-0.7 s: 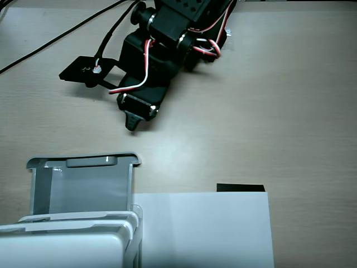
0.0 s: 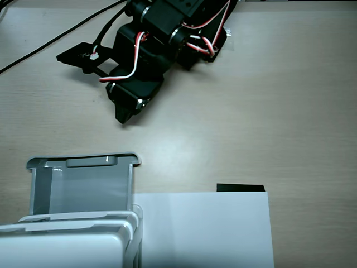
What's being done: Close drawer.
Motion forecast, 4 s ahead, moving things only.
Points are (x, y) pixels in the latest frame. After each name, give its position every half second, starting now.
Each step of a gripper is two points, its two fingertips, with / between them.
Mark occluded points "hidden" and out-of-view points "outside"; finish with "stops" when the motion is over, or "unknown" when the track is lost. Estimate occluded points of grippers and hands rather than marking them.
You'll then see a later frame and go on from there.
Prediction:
gray plastic drawer: (83, 188) (83, 188) (83, 188) (83, 188) (84, 203) (82, 225) (82, 229) (82, 233) (82, 236)
gripper: (124, 122)/(124, 122) (131, 129)/(131, 129) (131, 137)/(131, 137) (120, 139)/(120, 139) (116, 163)/(116, 163) (107, 197)/(107, 197) (108, 204)/(108, 204) (112, 189)/(112, 189) (113, 177)/(113, 177)

